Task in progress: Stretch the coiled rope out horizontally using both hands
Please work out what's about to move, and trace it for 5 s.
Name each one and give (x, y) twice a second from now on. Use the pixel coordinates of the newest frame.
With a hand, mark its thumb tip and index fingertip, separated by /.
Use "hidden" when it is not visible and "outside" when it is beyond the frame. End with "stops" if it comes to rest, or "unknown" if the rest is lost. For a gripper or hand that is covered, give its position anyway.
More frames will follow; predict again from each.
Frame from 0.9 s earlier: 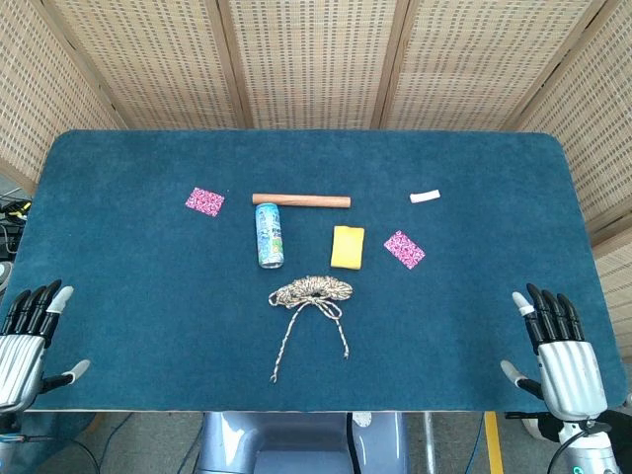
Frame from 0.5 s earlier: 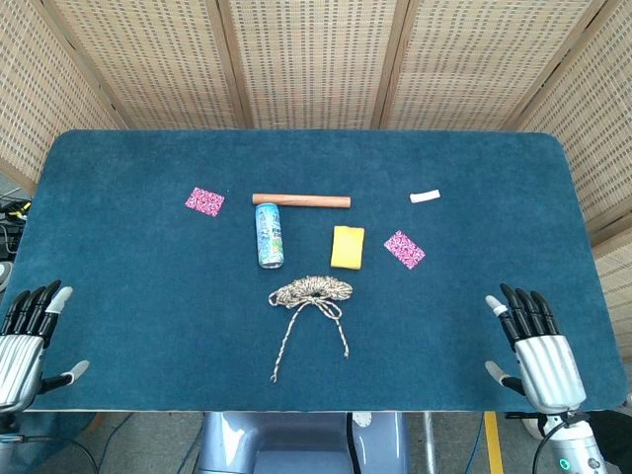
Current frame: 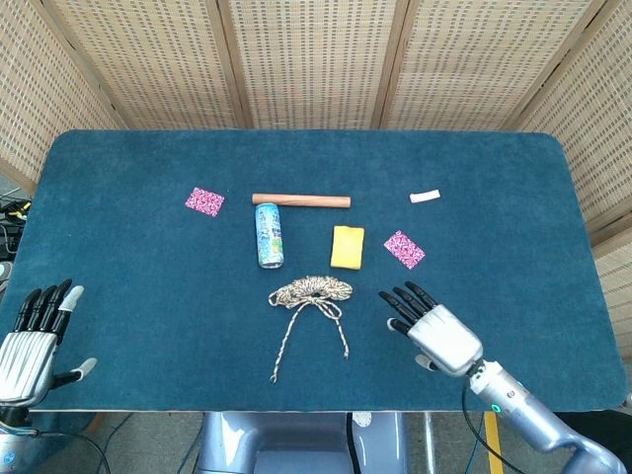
left robot hand: (95, 359)/(81, 287) (97, 357)/(85, 286) (98, 359)/(88, 287) (101, 359)/(91, 287) (103, 359)/(95, 287) (108, 359)/(103, 287) (152, 350)/(166, 301) (215, 355)/(243, 328) (262, 358)/(281, 346) (276, 363)/(291, 353) (281, 367)/(295, 358)
right robot hand: (417, 357)/(389, 325) (343, 348)/(330, 335) (338, 344)/(329, 335) (337, 341)/(331, 336) (337, 340)/(332, 335) (342, 334)/(338, 329) (356, 326)/(352, 322) (363, 321)/(358, 317) (362, 319)/(357, 315) (364, 319)/(360, 315) (373, 320)/(369, 315)

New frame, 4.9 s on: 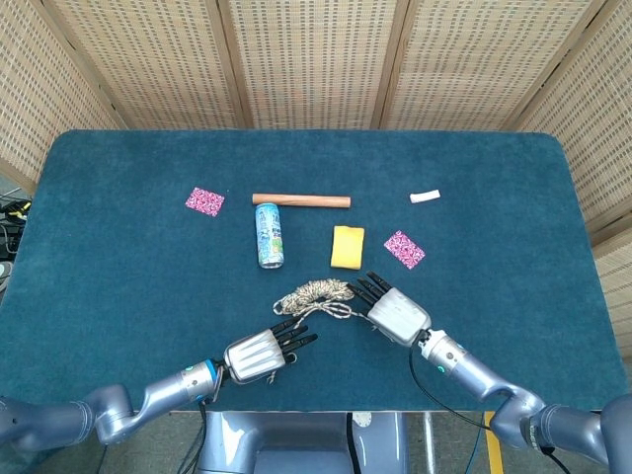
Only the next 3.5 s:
left robot hand: (280, 367)/(295, 357) (282, 367)/(295, 358) (284, 362)/(291, 358) (282, 357)/(289, 354) (247, 330)/(254, 326) (173, 305)/(179, 297) (147, 304)/(160, 267) (140, 307)/(157, 249)
right robot hand: (372, 320)/(368, 315) (374, 320)/(370, 315) (375, 320)/(371, 315) (379, 317)/(375, 313) (386, 306)/(381, 299) (415, 292)/(411, 285) (432, 298)/(417, 264) (440, 305)/(416, 250)

